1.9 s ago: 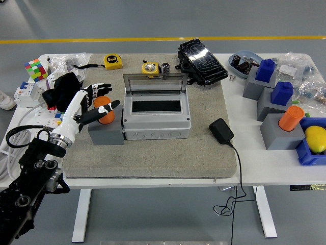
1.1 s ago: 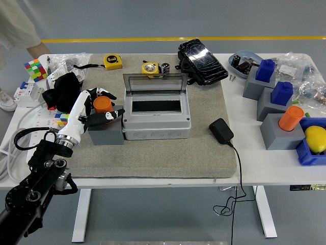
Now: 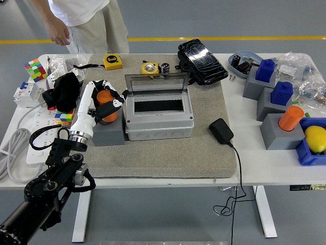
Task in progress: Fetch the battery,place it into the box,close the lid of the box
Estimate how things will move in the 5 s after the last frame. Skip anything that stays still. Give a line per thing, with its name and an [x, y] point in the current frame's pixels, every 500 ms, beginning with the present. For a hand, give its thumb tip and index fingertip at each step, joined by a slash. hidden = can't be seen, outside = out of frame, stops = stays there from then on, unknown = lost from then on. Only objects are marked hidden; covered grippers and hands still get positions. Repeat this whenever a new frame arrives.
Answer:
orange cylindrical battery: [107, 106] [118, 95] [161, 102] [163, 105] [164, 104] hidden hidden [153, 106] [153, 106] [154, 107] [156, 108]
transparent hinged box lid: [157, 83] [157, 83] [157, 83] [157, 83] [157, 83] [157, 83] [157, 83] [157, 83] [157, 85] [158, 87] [160, 93]
black and white robot hand: [127, 91]/[120, 99] [144, 90]/[133, 94] [182, 110]/[175, 95] [181, 116]/[179, 94] [183, 118]/[182, 93] [192, 120]/[194, 89] [195, 111]/[195, 77] [185, 96]/[179, 63] [173, 98]/[165, 68] [170, 110]/[163, 80] [173, 122]/[168, 93]
human hand on the left: [68, 38]/[68, 44] [88, 43]/[86, 49] [103, 32]/[102, 37] [89, 38]/[89, 42] [91, 37]/[91, 40] [94, 33]/[94, 37] [97, 32]/[97, 35] [99, 33]/[99, 36] [100, 31]/[100, 35] [102, 25]/[102, 29] [92, 16]/[94, 20]
human hand on the right: outside [169, 14]/[170, 19] [222, 32]/[225, 36] [199, 30]/[206, 35] [187, 58]/[198, 66] [188, 66]/[198, 76] [188, 71]/[198, 82] [175, 67]/[182, 80] [154, 64]/[156, 78] [150, 71]/[151, 83] [147, 74]/[151, 87]

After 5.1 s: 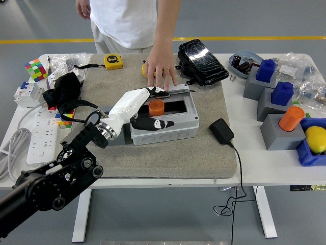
transparent hinged box lid: [161, 94] [160, 96] [161, 104] stops
black and white robot hand: [174, 124]/[169, 94] [175, 124]/[169, 95] [172, 118]/[165, 90] [142, 84]/[131, 63] [104, 74]/[91, 62] [96, 81]/[85, 71] [89, 84]/[77, 74] [87, 83]/[76, 74] [88, 80]/[77, 69] [91, 79]/[80, 68] [95, 83]/[85, 73]
human hand on the left: [87, 14]/[89, 18] outside outside [61, 15]/[68, 20] outside outside outside outside outside outside outside
human hand on the right: [146, 75]/[151, 88] [133, 71]/[145, 86] [100, 45]/[110, 52] outside outside outside outside outside outside outside outside

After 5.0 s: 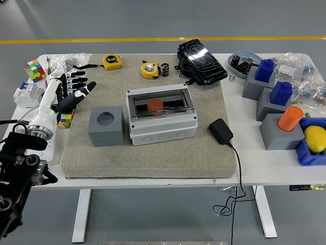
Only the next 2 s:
black and white robot hand: [95, 83]/[85, 73] [96, 90]/[86, 80] [97, 91]/[87, 81] [92, 85]/[81, 74] [85, 78]/[75, 67]

